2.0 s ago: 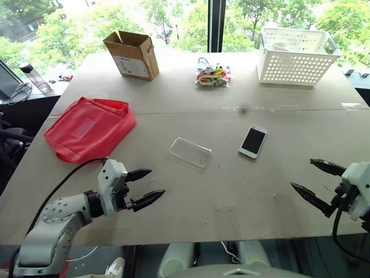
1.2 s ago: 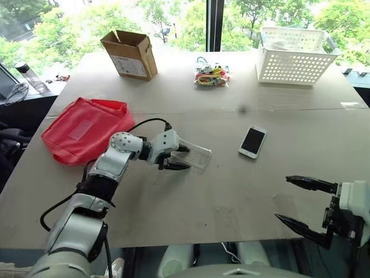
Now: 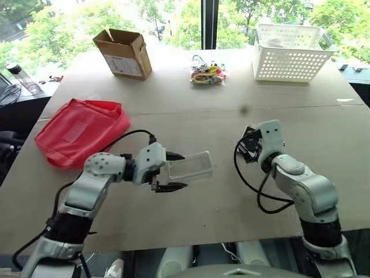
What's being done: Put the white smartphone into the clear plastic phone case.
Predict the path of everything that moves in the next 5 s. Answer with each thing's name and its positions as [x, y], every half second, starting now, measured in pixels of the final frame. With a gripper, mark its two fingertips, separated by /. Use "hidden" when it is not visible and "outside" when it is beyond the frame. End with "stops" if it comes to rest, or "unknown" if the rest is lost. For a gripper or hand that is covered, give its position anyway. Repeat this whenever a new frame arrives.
white smartphone: [249, 141] [249, 141] [256, 147] [216, 148] [199, 161] [198, 161] [198, 161] [197, 163] stops
left gripper: [186, 158]/[188, 185] [171, 140]/[180, 170] [172, 141]/[183, 170] [155, 165]/[165, 192] [146, 176]/[158, 205] [146, 176]/[160, 205] [145, 177]/[160, 206] [145, 177]/[159, 205] [140, 176]/[154, 203] [133, 168]/[143, 196] [142, 170]/[150, 196]
right gripper: [254, 133]/[240, 142] [254, 139]/[238, 139] [261, 138]/[250, 150] [218, 140]/[215, 160] [197, 149]/[202, 171] [196, 149]/[202, 170] [195, 149]/[201, 170] [195, 150]/[201, 171] [194, 147]/[197, 168] [187, 158]/[186, 162] [193, 160]/[193, 163]

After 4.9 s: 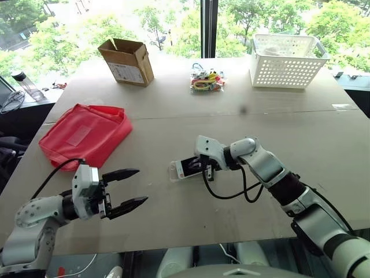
white smartphone: [197, 164] [196, 164] [192, 166] [188, 167] [188, 168] [188, 169] [187, 169] [186, 173] [186, 173] [188, 172] [196, 173]
clear plastic phone case: [191, 168] [190, 168] [187, 169] [183, 170] [183, 170] [182, 171] [182, 171] [180, 173] [180, 173] [182, 172] [191, 173]
left gripper: [140, 170]/[149, 197] [148, 167]/[156, 193] [149, 168]/[157, 195] [150, 170]/[158, 196] [149, 171]/[158, 197] [148, 172]/[158, 198] [148, 170]/[158, 196] [150, 169]/[160, 196] [151, 168]/[162, 195] [161, 166]/[173, 189] [173, 167]/[185, 188]
right gripper: [188, 164]/[188, 167] [213, 143]/[213, 146] [212, 157]/[212, 160] [210, 170]/[211, 173] [208, 164]/[209, 167] [206, 159]/[206, 162] [203, 155]/[204, 158] [205, 160]/[206, 163] [208, 156]/[209, 159] [218, 158]/[218, 161] [227, 158]/[227, 162]

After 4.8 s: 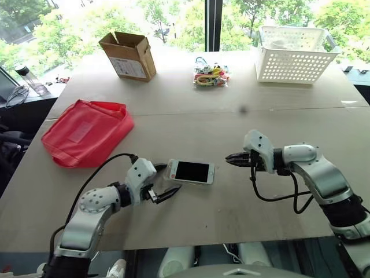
white smartphone: [192, 172] [203, 173] [214, 175] [223, 176] [228, 166] [233, 156] [233, 157] [235, 157] [235, 158] [230, 158] [222, 157]
clear plastic phone case: [186, 173] [198, 173] [209, 174] [218, 175] [223, 166] [228, 156] [229, 156] [231, 157] [231, 158] [227, 159] [221, 158]
left gripper: [168, 165]/[182, 185] [180, 169]/[189, 192] [191, 173]/[195, 198] [206, 181]/[203, 207] [210, 171]/[211, 196] [215, 162]/[219, 185] [179, 151]/[191, 173] [189, 145]/[196, 158] [201, 146]/[203, 151] [206, 155]/[206, 157] [200, 157]/[200, 159]
right gripper: [225, 158]/[226, 161] [229, 160]/[230, 163] [233, 162]/[233, 165] [237, 163]/[237, 167] [249, 158]/[249, 161] [260, 153]/[260, 156] [225, 147]/[226, 151] [233, 147]/[234, 150] [248, 152]/[248, 156] [251, 163]/[252, 166] [239, 159]/[240, 162]

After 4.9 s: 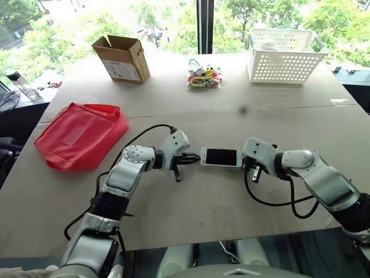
white smartphone: [221, 157] [222, 156] [223, 155] [224, 153] [225, 152] [226, 152] [227, 154] [227, 155] stops
clear plastic phone case: [221, 158] [222, 157] [223, 156] [224, 154] [224, 154] [226, 154] [227, 155] [227, 156] stops
left gripper: [201, 157]/[201, 159] [195, 157]/[195, 159] [189, 157]/[190, 159] [193, 158]/[193, 160] [205, 158]/[205, 160] [206, 156]/[206, 159] [209, 157]/[209, 159] [216, 157]/[216, 160] [223, 158]/[223, 161] [228, 156]/[228, 159] [229, 158]/[229, 161]
right gripper: [242, 159]/[243, 162] [228, 156]/[229, 159] [214, 153]/[215, 156] [219, 147]/[219, 149] [250, 139]/[250, 141] [246, 146]/[247, 149] [246, 149]/[247, 152] [242, 149]/[242, 153] [237, 150]/[238, 153] [243, 154]/[244, 157] [245, 158]/[245, 161]

